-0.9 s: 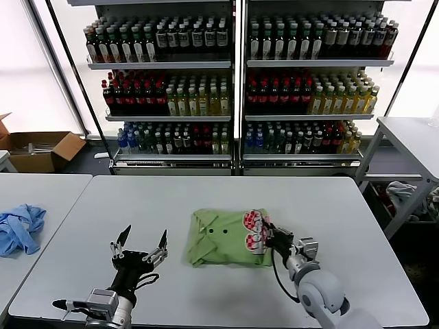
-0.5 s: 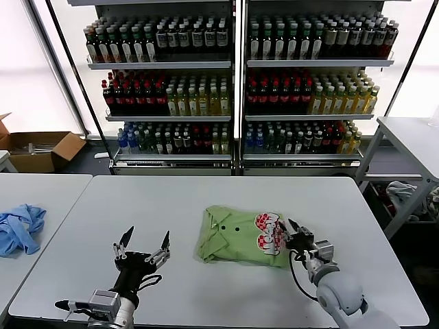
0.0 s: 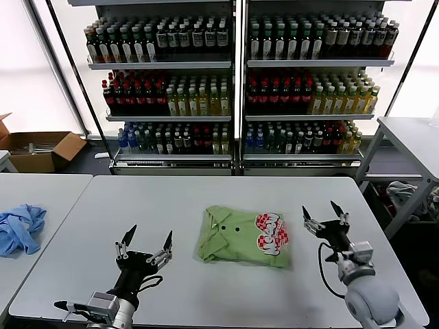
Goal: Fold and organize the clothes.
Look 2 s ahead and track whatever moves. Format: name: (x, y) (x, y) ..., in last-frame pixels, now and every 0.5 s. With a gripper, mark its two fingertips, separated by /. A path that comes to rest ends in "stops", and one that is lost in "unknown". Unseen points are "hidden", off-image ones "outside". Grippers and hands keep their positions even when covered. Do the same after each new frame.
robot's left gripper: (136, 227)/(169, 232) (141, 238)/(173, 244) (130, 250)/(162, 254) (124, 261)/(157, 263) (123, 264)/(156, 265)
robot's right gripper: (328, 203)/(302, 208) (357, 252)/(324, 253) (366, 274)/(330, 274) (365, 286)/(329, 288) (364, 294)/(328, 296)

